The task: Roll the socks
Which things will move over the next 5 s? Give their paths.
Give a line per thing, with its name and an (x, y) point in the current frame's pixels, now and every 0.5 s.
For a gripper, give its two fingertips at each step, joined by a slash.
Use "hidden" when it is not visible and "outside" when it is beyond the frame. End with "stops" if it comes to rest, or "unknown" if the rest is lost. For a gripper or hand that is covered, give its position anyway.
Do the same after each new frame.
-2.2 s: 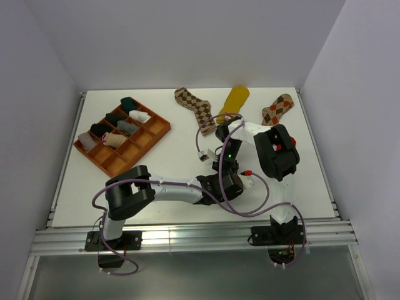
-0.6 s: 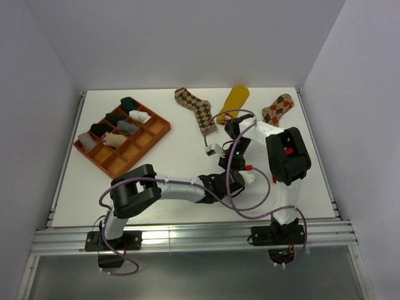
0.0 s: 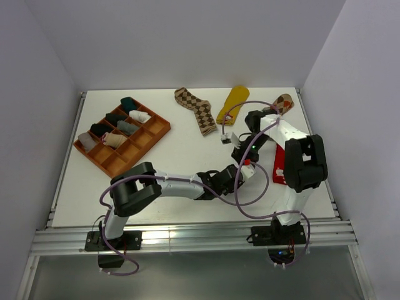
gray rolled sock: hidden hidden hidden (188, 150) hidden (100, 156) (100, 154) stops
robot's left gripper: (226, 178)/(230, 184) (222, 178)/(226, 183) (196, 166)/(201, 170) (160, 149)/(166, 149) (98, 155)/(103, 151) (89, 155)/(94, 152) (98, 155)/(103, 153) (105, 157)/(110, 154) (105, 157)/(109, 154) (103, 159)/(112, 151) (99, 153)/(110, 143)
robot's right gripper: (243, 176)/(244, 169) (248, 160)/(252, 152) (248, 150)/(254, 144) (247, 147)/(254, 141) (242, 144)/(248, 138) (237, 145)/(243, 139) (237, 149)/(243, 143) (238, 152)/(243, 146) (238, 151)/(244, 146) (239, 151)/(244, 145) (244, 144)/(250, 139)

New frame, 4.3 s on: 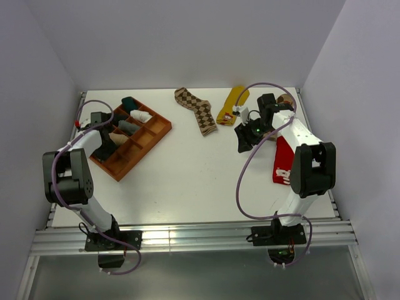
red sock: (284, 159) (284, 159) (284, 159) (280, 160) (266, 161) (236, 161) (222, 160) (223, 158) stops
robot's left gripper: (103, 158)/(110, 153) (100, 156)/(112, 146) (103, 134)/(115, 124) (122, 128)/(136, 120) (128, 129)/(141, 122) (131, 129)/(145, 122) (133, 129)/(146, 123) (135, 124)/(148, 117) (133, 121)/(147, 114) (134, 120)/(148, 113) (143, 121)/(156, 116)
robot's right gripper: (239, 151)/(244, 146) (239, 150)/(245, 144) (275, 148)/(282, 146) (282, 166)/(289, 165) (264, 166)/(270, 162) (231, 166)/(237, 162) (219, 164)/(225, 161) (234, 171)/(239, 162) (229, 182)/(231, 169) (223, 188)/(224, 175) (223, 179)/(223, 176)

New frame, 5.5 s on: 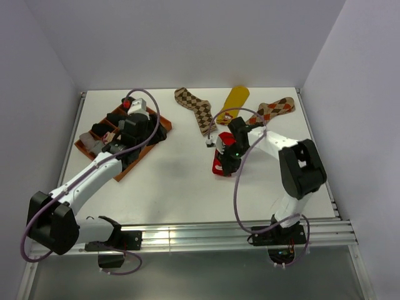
red sock: (224, 154) (227, 164) (229, 164) (230, 164) (231, 164) (231, 164) (224, 161) (219, 160) stops
robot's left gripper: (156, 133)/(166, 130) (187, 145)/(194, 146) (213, 167)/(218, 171) (222, 173)/(228, 178) (219, 175)/(225, 181) (225, 175)/(225, 175) (219, 173)/(219, 173) (211, 175)/(211, 175) (210, 177)/(210, 177) stops
robot's right gripper: (224, 175)/(224, 174) (225, 185)/(226, 185) (227, 185)/(228, 185) (229, 184)/(229, 185) (229, 184)/(229, 184) (229, 184)/(229, 184) (231, 176)/(234, 176) (238, 170)/(241, 167) (227, 183)/(228, 176) (220, 191)/(220, 183) (218, 184)/(218, 180)

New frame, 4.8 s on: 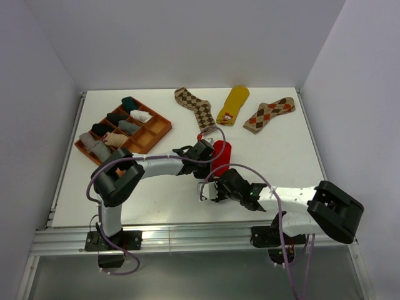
red sock: (220, 162) (220, 163) (218, 167) (220, 167) (222, 170) (224, 171) (225, 170) (226, 169) (228, 169) (228, 169) (222, 174)
robot's left gripper: (212, 179)/(212, 179) (212, 179)/(212, 179) (209, 183)/(209, 183) (202, 185)/(204, 185) (200, 179)/(208, 181) (217, 180)/(223, 185) (219, 179)/(224, 183) (219, 180)/(223, 184) (224, 181)/(224, 181) (223, 181)/(223, 181) (217, 186)/(217, 186)
robot's right gripper: (218, 186)/(218, 180) (218, 184)/(218, 182) (218, 188)/(218, 186) (221, 186)/(221, 186) (223, 189)/(224, 189) (224, 189)/(224, 189) (224, 189)/(225, 189) (226, 187)/(226, 187) (227, 187)/(228, 187) (231, 176)/(234, 174) (239, 165)/(243, 163)

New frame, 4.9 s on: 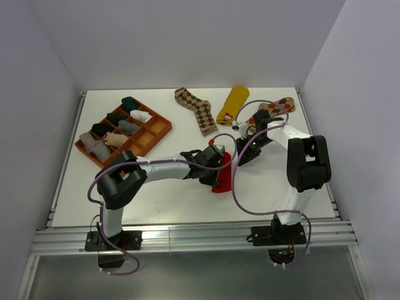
red sock: (223, 172) (222, 181) (222, 181) (222, 180) (221, 179) (223, 176) (227, 176) stops
robot's left gripper: (217, 185)/(217, 185) (216, 195)/(216, 195) (217, 195)/(217, 195) (217, 195)/(217, 195) (215, 194)/(217, 193) (217, 190)/(219, 188) (214, 185)/(216, 183) (213, 178)/(219, 179) (225, 184)/(230, 187) (228, 189)/(229, 190) (229, 188)/(230, 189)
robot's right gripper: (239, 165)/(243, 163) (239, 168)/(243, 161) (228, 198)/(228, 186) (224, 202)/(222, 190) (223, 196)/(223, 194) (227, 192)/(227, 190) (229, 191)/(229, 190) (231, 193)/(231, 193) (231, 193)/(231, 193) (231, 193)/(231, 192) (233, 183)/(234, 179)

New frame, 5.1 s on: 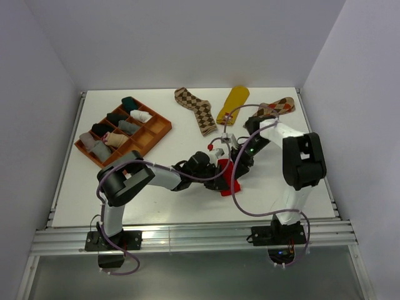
red sock: (228, 178) (224, 179) stops
robot's left gripper: (228, 188)/(229, 189) (222, 191)/(222, 191) (218, 192)/(219, 192) (217, 192)/(218, 191) (212, 187)/(214, 186) (205, 180)/(208, 178) (215, 178)/(220, 180) (218, 185)/(223, 188) (225, 187)/(225, 187) (219, 187)/(219, 187) (221, 187)/(221, 187)
robot's right gripper: (235, 178)/(236, 174) (238, 182)/(242, 171) (225, 198)/(225, 184) (221, 195)/(220, 191) (222, 190)/(221, 187) (223, 190)/(223, 189) (224, 191)/(224, 190) (224, 190)/(225, 190) (227, 189)/(229, 186) (234, 183)/(236, 174) (227, 197)/(227, 184)

